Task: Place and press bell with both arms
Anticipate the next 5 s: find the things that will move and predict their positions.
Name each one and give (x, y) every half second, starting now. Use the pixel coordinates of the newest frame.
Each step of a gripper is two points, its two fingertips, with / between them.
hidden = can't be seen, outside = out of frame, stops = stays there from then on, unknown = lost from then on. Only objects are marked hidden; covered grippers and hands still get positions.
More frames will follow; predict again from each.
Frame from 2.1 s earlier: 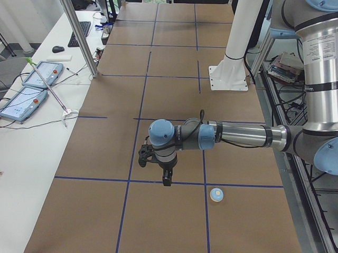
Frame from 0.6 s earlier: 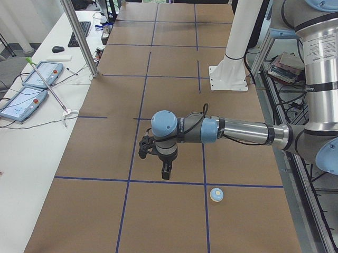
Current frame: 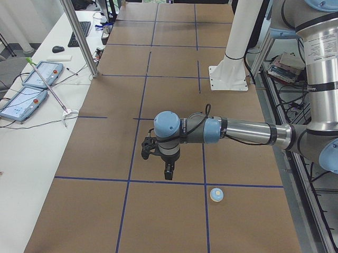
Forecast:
robot's left gripper: (170, 177)/(173, 158) (171, 178)/(174, 159) (166, 175)/(170, 157) (172, 184)/(176, 167) (196, 192)/(199, 175) (208, 203)/(210, 185) (214, 201)/(216, 184) (216, 203)/(219, 186) (217, 204)/(220, 187) (217, 203)/(219, 188) (216, 200)/(218, 188)

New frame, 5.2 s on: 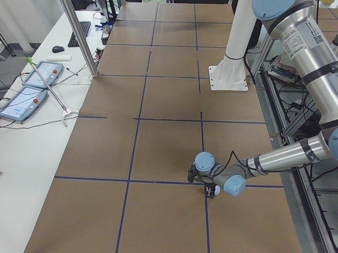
small blue bell: (213, 190) (190, 149) (173, 110) (167, 79) (160, 73) stops
robot's left gripper: (213, 195)/(216, 184) (190, 151)/(193, 141) (170, 114)/(172, 104) (168, 82)/(169, 75) (159, 77)/(161, 71) (159, 79)/(160, 73) (160, 77)/(162, 72) (159, 77)/(161, 69) (151, 74)/(152, 65) (148, 81)/(150, 70) (147, 87)/(150, 75)
robot's right gripper: (172, 3)/outside (172, 3)/outside (172, 3)/outside (172, 3)/outside (172, 3)/outside (172, 2)/outside (172, 2)/outside (171, 2)/outside (166, 3)/outside (157, 19)/(158, 14) (161, 45)/(163, 40)

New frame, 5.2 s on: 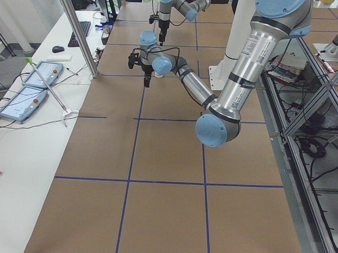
robot's left gripper: (148, 88)/(151, 76) (150, 88)/(152, 76) (150, 87)/(152, 75) (150, 87)/(152, 75) (150, 87)/(153, 75) (151, 86)/(153, 74) (152, 87)/(154, 75) (153, 94)/(156, 83) (150, 112)/(156, 101) (146, 141)/(155, 129) (153, 170)/(161, 153)
robot's right gripper: (162, 51)/(165, 47) (159, 62)/(159, 62) (155, 69)/(155, 69) (157, 70)/(157, 70) (159, 70)/(159, 70) (160, 71)/(160, 71) (162, 58)/(162, 58) (155, 33)/(155, 33) (156, 10)/(156, 9) (161, 4)/(161, 0) (163, 2)/outside

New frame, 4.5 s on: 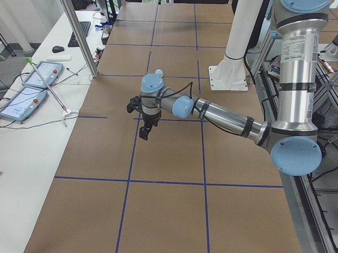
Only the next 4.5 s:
robot's left gripper: (146, 138)/(155, 126) (151, 168)/(160, 151) (159, 170)/(164, 152) (163, 175)/(165, 156) (165, 178)/(166, 159) stops
robot's right gripper: (160, 5)/(161, 1) (163, 2)/outside (164, 2)/outside (165, 4)/outside (165, 4)/outside (165, 4)/(164, 0) (166, 4)/(165, 0) stops

